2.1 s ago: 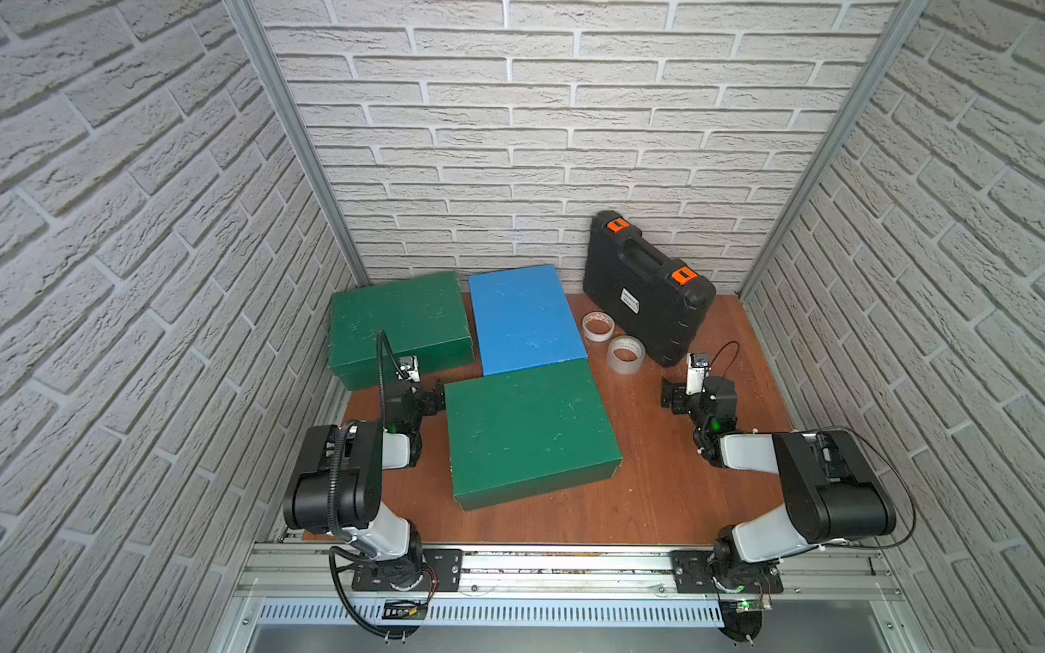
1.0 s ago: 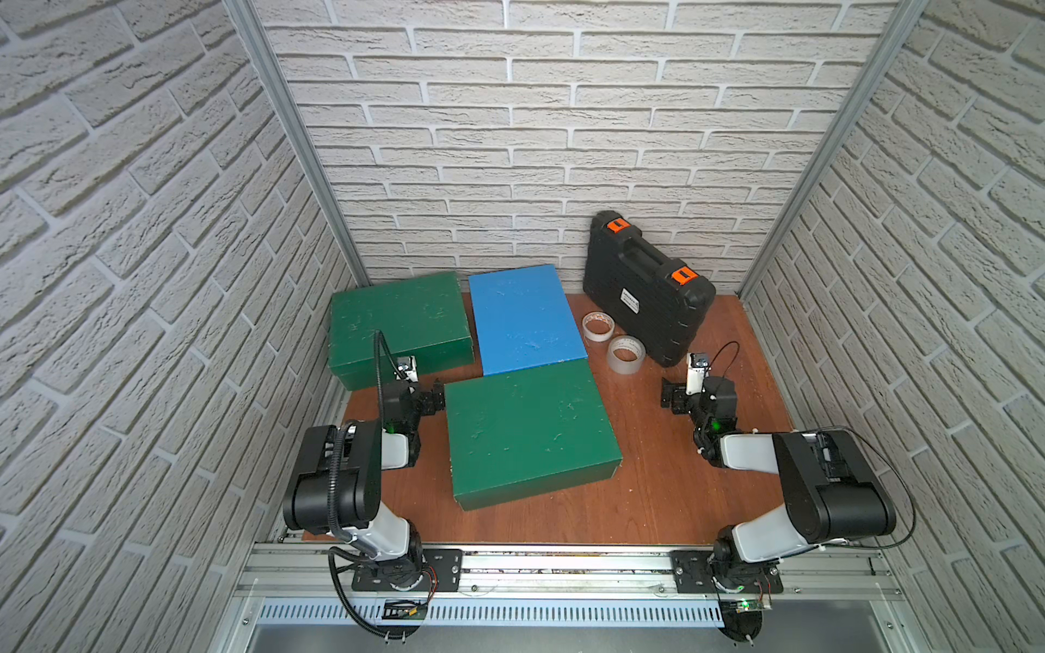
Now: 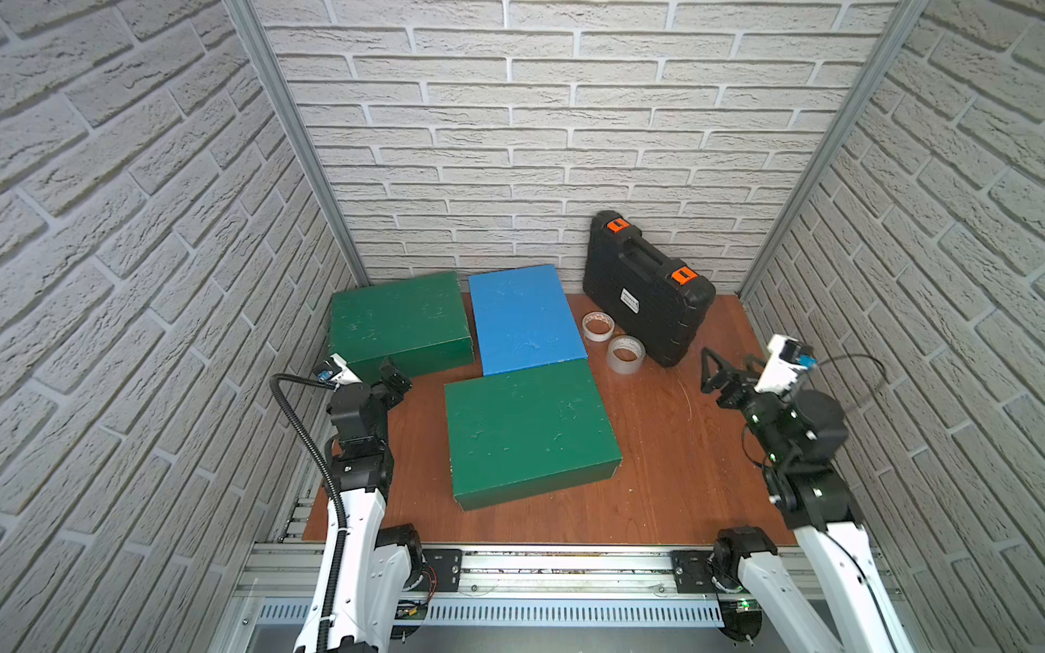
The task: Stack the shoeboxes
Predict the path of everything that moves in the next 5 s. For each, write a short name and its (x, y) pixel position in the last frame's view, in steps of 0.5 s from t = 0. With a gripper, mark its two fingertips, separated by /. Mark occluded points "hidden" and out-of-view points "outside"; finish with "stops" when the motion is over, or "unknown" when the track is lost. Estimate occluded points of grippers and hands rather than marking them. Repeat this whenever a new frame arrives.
green shoebox: (531, 434) (531, 434) (531, 434) (530, 434) (524, 433) (525, 434) (534, 438) (555, 438) stops
black tool case: (647, 289) (647, 289) (647, 289) (647, 289) (647, 289) (647, 289) (647, 289) (658, 287) (679, 286) stops
robot's left gripper: (353, 384)/(390, 359) (371, 373)/(400, 344) (423, 372)/(451, 350) (449, 352)/(481, 338) (402, 358)/(433, 336) (388, 366)/(420, 342) (397, 367)/(428, 345) (427, 340)/(461, 324) (451, 282)/(482, 272) (470, 284)/(500, 277) (483, 298)/(509, 290)
robot's right gripper: (704, 348)/(744, 356) (717, 357)/(753, 375) (631, 368)/(668, 374) (547, 380)/(577, 375) (450, 392)/(463, 386) (456, 375)/(467, 371) (494, 365)/(504, 363) (533, 362)/(543, 362) (559, 361)/(578, 362) (577, 342)/(609, 348) (591, 337)/(623, 346)

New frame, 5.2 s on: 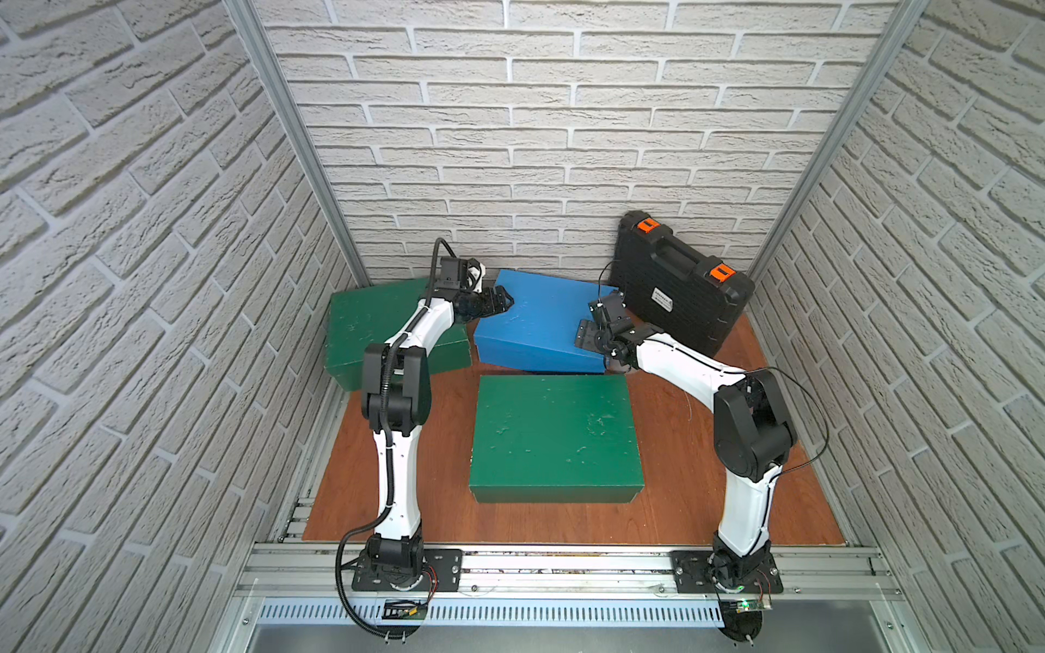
green shoebox: (555, 438) (555, 438) (555, 438) (555, 442) (555, 442) (555, 441) (551, 438) (548, 434) (544, 430) (539, 420) (540, 395)
blue shoebox: (545, 322) (542, 328) (542, 335) (545, 343) stops
robot's left gripper: (488, 309)/(513, 300) (479, 331)/(504, 321) (478, 339)/(507, 328) (471, 351)/(504, 342) (474, 413)/(508, 406) (467, 442)/(500, 430) (477, 440)/(506, 427) (479, 436)/(507, 422) (471, 434)/(501, 419) (463, 426)/(497, 410) (460, 400)/(496, 382)
robot's right gripper: (580, 333)/(611, 341) (576, 338)/(606, 344) (578, 347)/(611, 352) (609, 359)/(647, 366) (636, 422)/(673, 431) (626, 454)/(659, 459) (597, 465)/(628, 468) (593, 458)/(625, 463) (586, 452)/(621, 454) (585, 442)/(620, 443) (587, 422)/(623, 423)

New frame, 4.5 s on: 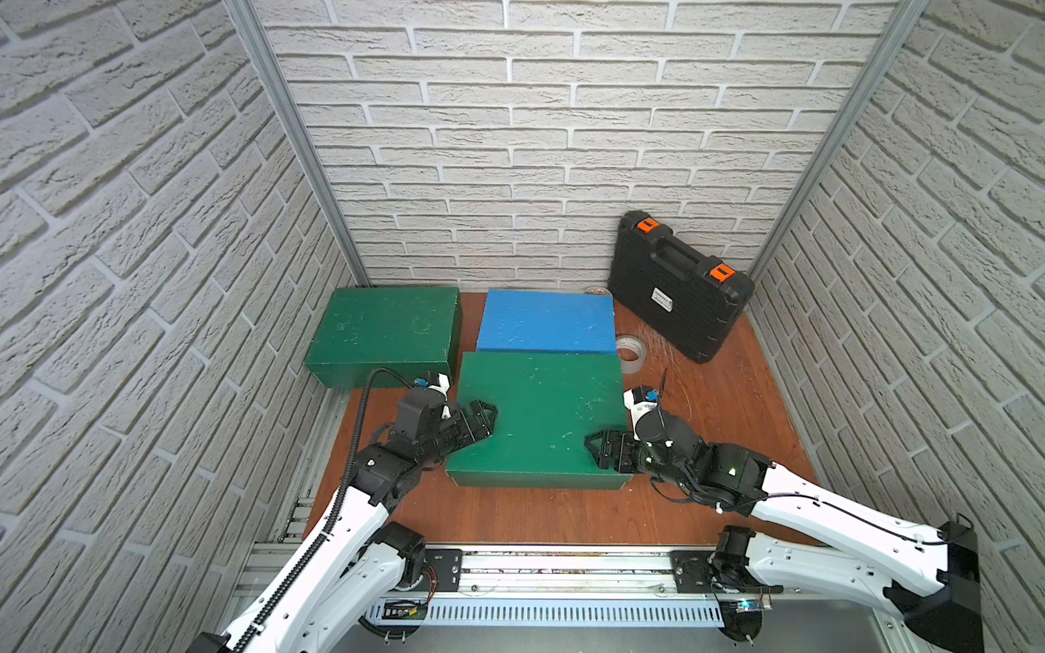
green shoebox: (539, 420) (540, 395) (547, 356) (544, 322) (537, 313) (544, 309) stops
robot's left gripper: (463, 426)/(497, 410) (460, 400)/(496, 382) (467, 356)/(504, 338) (469, 318)/(504, 299) (472, 310)/(501, 289) (481, 305)/(508, 284) (483, 313)/(509, 292) (479, 322)/(504, 300) (467, 315)/(491, 293) (429, 323)/(456, 300) (387, 405)/(399, 372)
robot's right gripper: (585, 442)/(620, 443) (587, 422)/(623, 423) (591, 378)/(632, 380) (582, 332)/(619, 341) (575, 315)/(606, 326) (584, 310)/(613, 321) (588, 314)/(618, 326) (590, 312)/(624, 324) (593, 310)/(629, 322) (613, 306)/(651, 318) (621, 354)/(662, 359)

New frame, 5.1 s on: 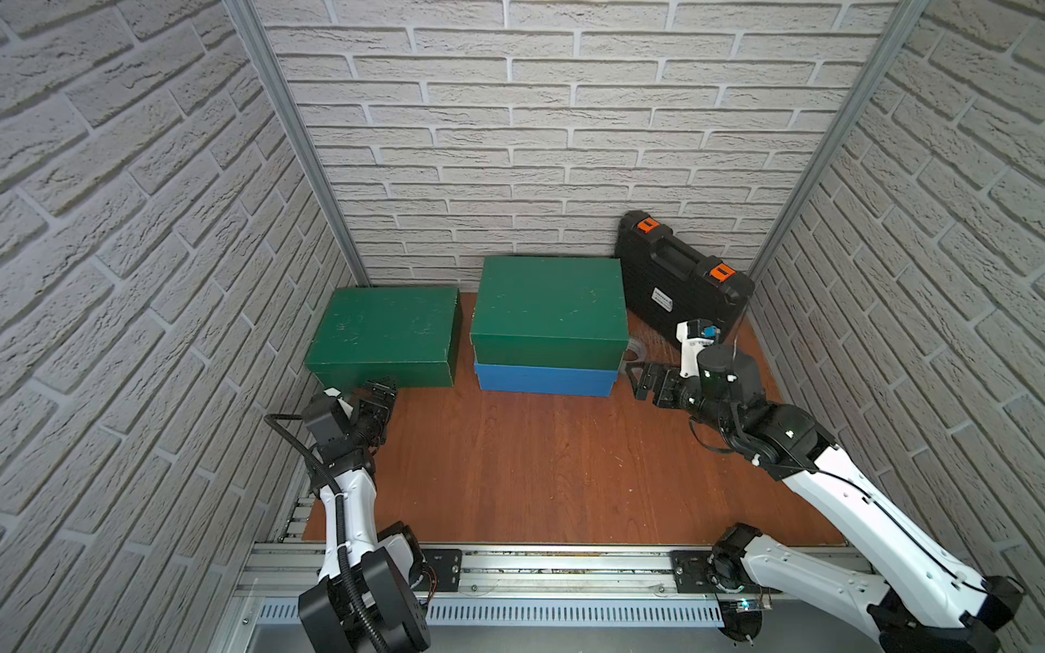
green shoebox: (385, 336) (385, 336) (385, 336) (388, 334) (392, 330) (394, 328) (395, 327) (397, 324) stops
robot's left gripper: (386, 411)/(394, 378) (376, 395)/(380, 365) (375, 388)/(378, 359) (376, 375)/(375, 356) (375, 365)/(374, 351) (373, 358)/(372, 353) (375, 364)/(378, 336) (382, 362)/(383, 341) (378, 344)/(378, 339) (375, 338)/(381, 314) (370, 241)/(392, 217)
robot's right gripper: (628, 366)/(669, 371) (676, 396)/(720, 405) (682, 396)/(729, 407) (681, 393)/(728, 405) stops

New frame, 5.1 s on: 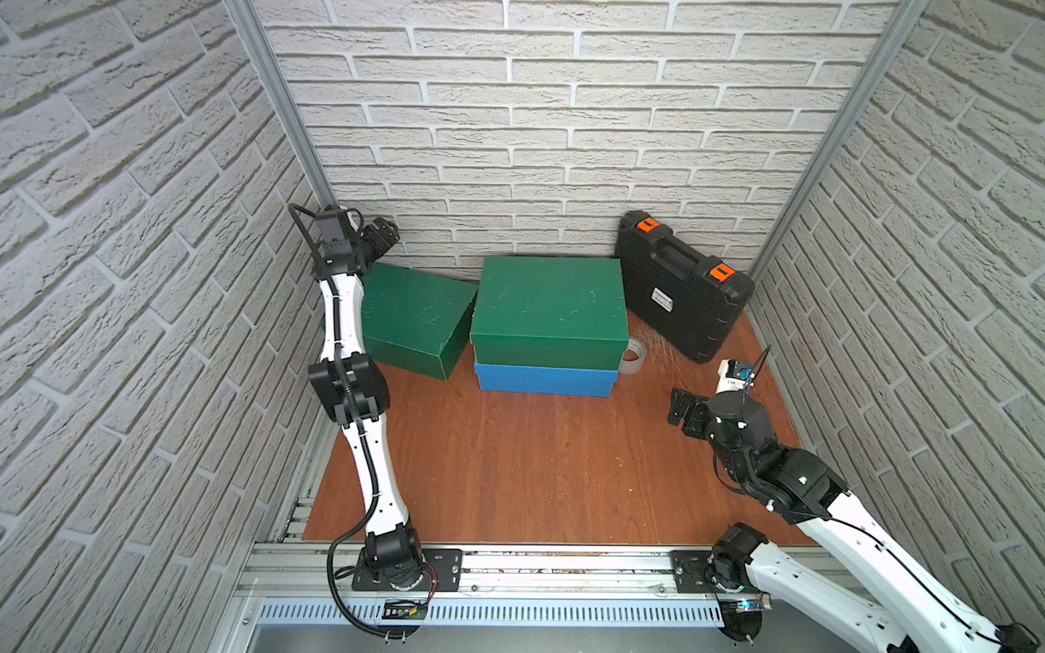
green shoebox: (402, 320) (402, 320) (400, 322) (395, 332) (387, 371) (382, 416) (382, 428) (381, 432) (377, 431) (373, 429) (374, 423)
robot's left gripper: (375, 246)/(398, 224) (412, 265)/(444, 259) (409, 268)/(442, 271) (410, 271)/(438, 279) (403, 323)/(434, 321) (398, 371)/(430, 359) (389, 393)/(427, 373) (362, 442)/(401, 416) (354, 451)/(392, 422) stops
robot's right gripper: (674, 391)/(720, 401) (665, 390)/(712, 400) (657, 390)/(703, 399) (651, 390)/(696, 397) (656, 392)/(699, 399) (633, 404)/(675, 406) (511, 452)/(550, 437) (442, 461)/(475, 453) (420, 457)/(446, 457) (414, 452)/(436, 454) (425, 450)/(436, 452)

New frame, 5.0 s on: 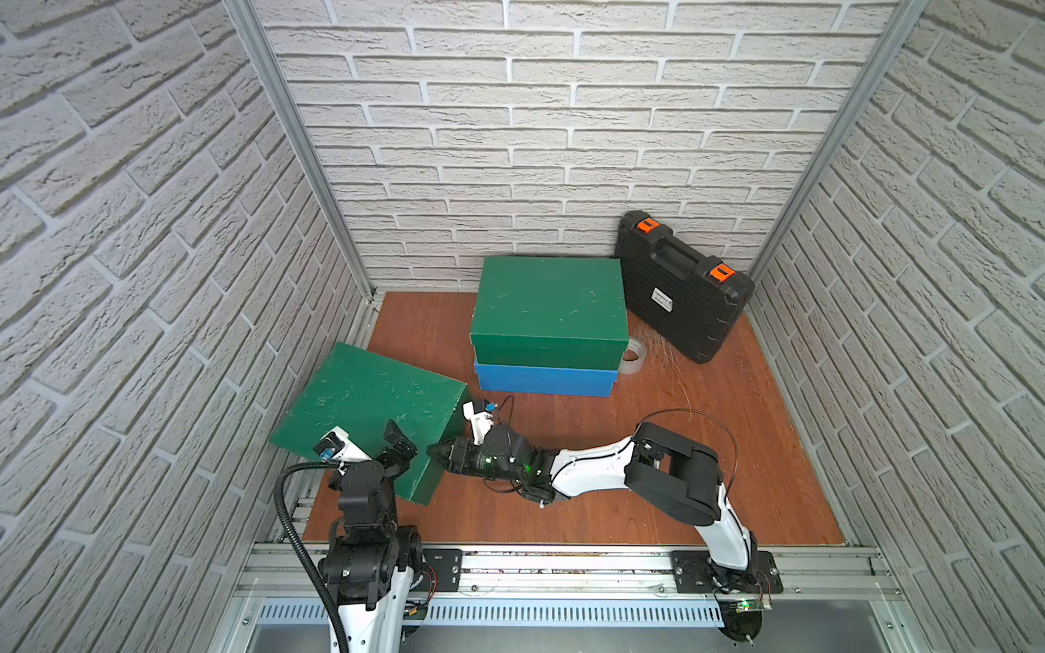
green shoebox: (374, 423) (433, 423) (480, 434) (495, 438) (496, 439) (502, 436) (524, 439) (549, 442) (548, 442) (547, 442) (545, 429)
robot's left gripper: (354, 452)/(392, 422) (358, 448)/(396, 420) (364, 428)/(401, 401) (384, 413)/(419, 386) (387, 413)/(419, 385) (415, 412)/(440, 387) (453, 430)/(477, 413) (467, 432)/(496, 417) (461, 437)/(485, 418) (477, 430)/(501, 413) (469, 398)/(495, 379)
robot's right gripper: (428, 450)/(438, 452) (486, 457)/(496, 459) (542, 468)/(554, 470) (596, 467)/(609, 470) (575, 458)/(603, 459) (554, 443)/(582, 446) (584, 437)/(611, 444) (601, 427)/(631, 438) (597, 432)/(629, 443) (588, 433)/(619, 444) (589, 421)/(621, 431)

